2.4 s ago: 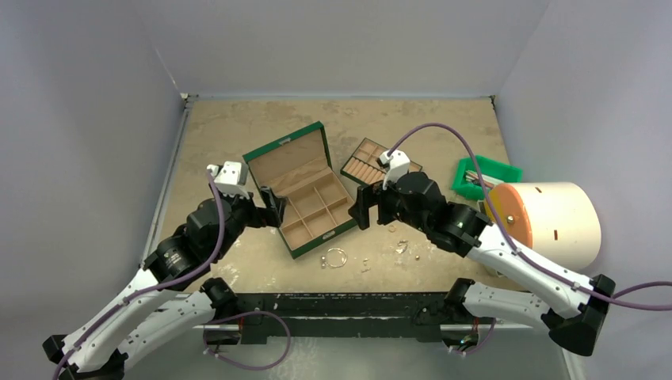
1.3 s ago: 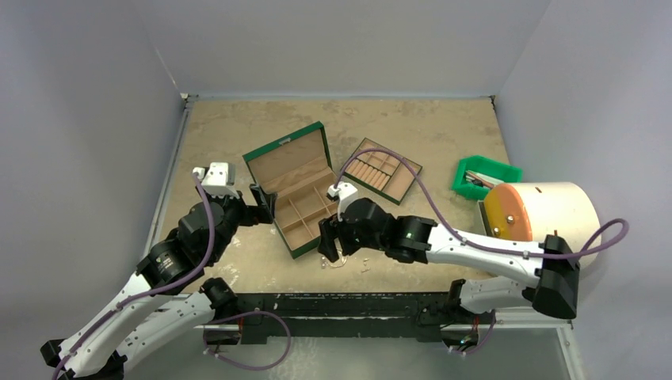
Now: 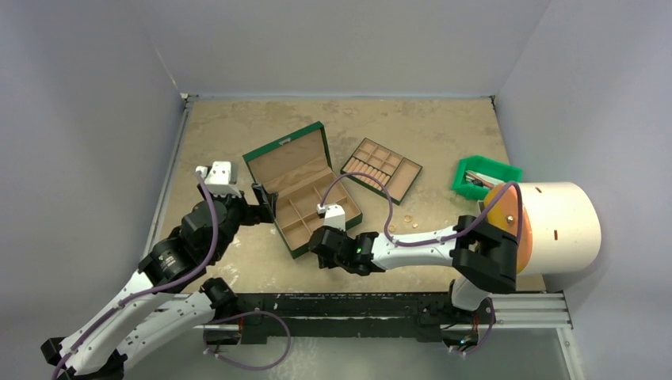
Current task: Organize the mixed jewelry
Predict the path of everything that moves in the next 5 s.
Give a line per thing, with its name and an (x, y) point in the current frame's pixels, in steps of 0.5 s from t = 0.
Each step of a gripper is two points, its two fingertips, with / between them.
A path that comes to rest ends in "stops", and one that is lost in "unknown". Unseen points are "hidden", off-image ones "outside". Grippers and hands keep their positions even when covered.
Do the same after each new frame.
robot's right gripper: (319, 256)/(329, 253) (320, 259)/(328, 257) (323, 259)/(326, 258) (335, 249)/(338, 248) (347, 233)/(350, 232) (336, 206)/(339, 205) (322, 200)/(325, 198) (318, 198)/(321, 197) (318, 196)/(320, 194) stops

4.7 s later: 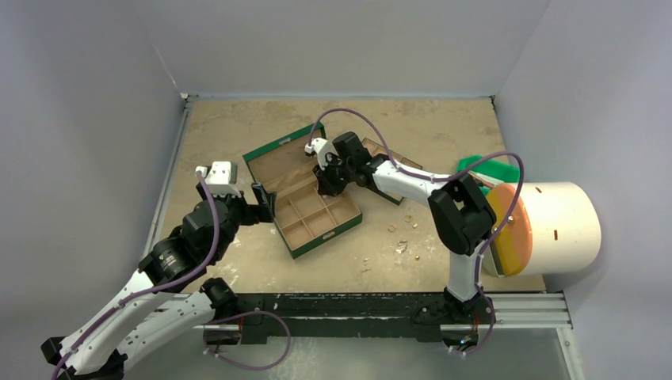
robot's right gripper: (320, 191)/(321, 189) (320, 191)/(322, 189) (320, 193)/(325, 187) (323, 183)/(326, 179) (322, 177)/(322, 177) (317, 183)/(317, 183) (320, 184)/(320, 184) (321, 185)/(321, 185) (322, 172)/(322, 172) (346, 191)/(354, 189) (367, 222)/(382, 220)

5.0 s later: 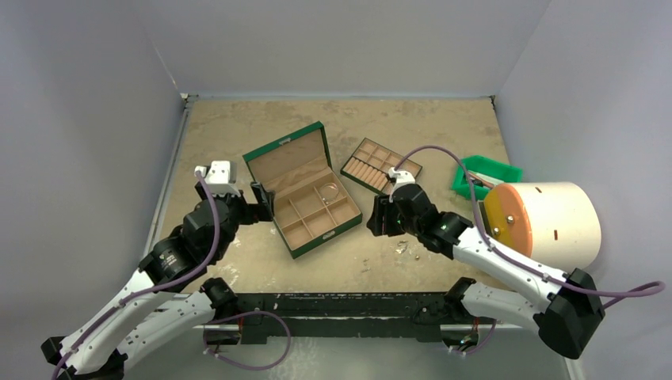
tan compartment tray with green rim: (381, 170) (381, 170) (381, 170) (381, 170) (381, 170) (381, 170) (381, 170) (381, 170) (383, 160) (388, 152) (362, 170)
robot's left gripper: (237, 190)/(273, 191) (238, 190)/(273, 191) (237, 190)/(271, 192) (237, 190)/(271, 192) (236, 190)/(271, 192) (236, 190)/(270, 192) (236, 190)/(271, 192) (236, 190)/(271, 192) (235, 190)/(270, 192) (232, 190)/(267, 190) (220, 190)/(255, 188)
robot's right gripper: (368, 224)/(382, 221) (386, 231)/(400, 233) (397, 230)/(410, 232) (400, 202)/(413, 205) (399, 166)/(411, 171) (396, 165)/(405, 170) (392, 167)/(400, 172) (395, 171)/(395, 171) (400, 160)/(400, 160) (409, 149)/(409, 149) (375, 162)/(375, 162)

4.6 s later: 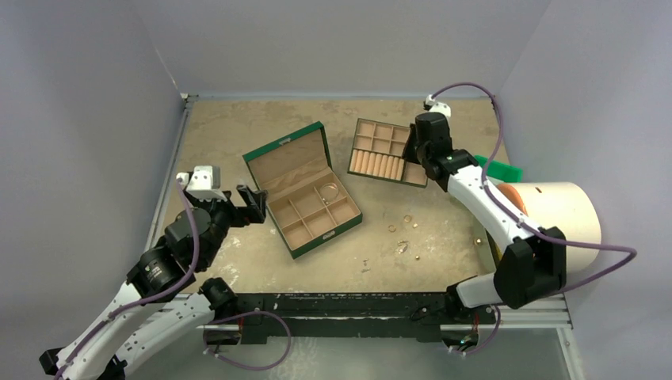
tan compartment tray with green rim: (390, 152) (356, 175) (329, 192) (318, 200) (314, 202) (313, 205) (314, 209) stops
robot's left gripper: (230, 190)/(265, 190) (219, 190)/(253, 187) stops
robot's right gripper: (406, 148)/(406, 148) (367, 164)/(367, 164) (333, 178)/(333, 178) (325, 185)/(325, 185) (323, 186)/(323, 186) (320, 189)/(320, 189) (325, 194)/(325, 194) (322, 195)/(322, 195) (322, 199)/(322, 199) (318, 202)/(323, 200) (323, 192)/(329, 189)

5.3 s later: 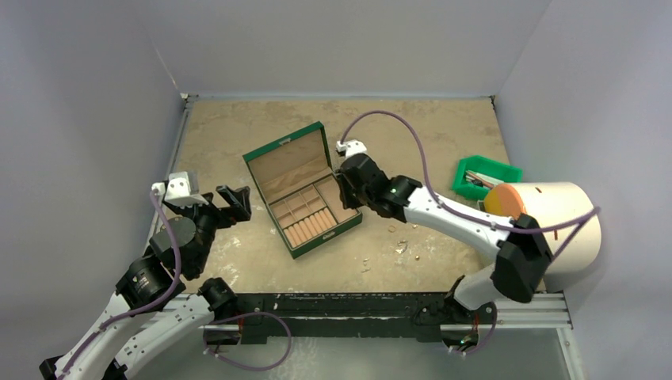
small silver earring: (401, 249) (401, 249) (401, 249) (401, 249) (401, 249) (401, 249) hidden hidden hidden (314, 190) (309, 194)
robot's right gripper: (342, 196)/(348, 194) (380, 223)/(388, 222) (402, 239)/(410, 241) (404, 242)/(411, 245) (404, 246)/(409, 248) (406, 246)/(406, 246) (410, 240)/(410, 240) (389, 209)/(389, 209) (342, 190)/(342, 190) (309, 187)/(309, 187) (309, 188)/(309, 188)

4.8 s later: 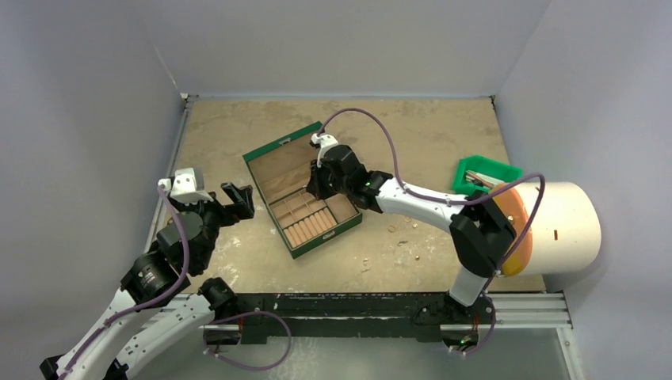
robot's right gripper: (308, 188)/(308, 188) (310, 190)/(310, 190) (312, 190)/(312, 190) (311, 190)/(313, 190) (327, 188)/(331, 188) (374, 214)/(379, 214) (397, 233)/(405, 235) (400, 236)/(408, 240) (399, 239)/(405, 243) (402, 238)/(403, 238) (401, 236)/(401, 236)

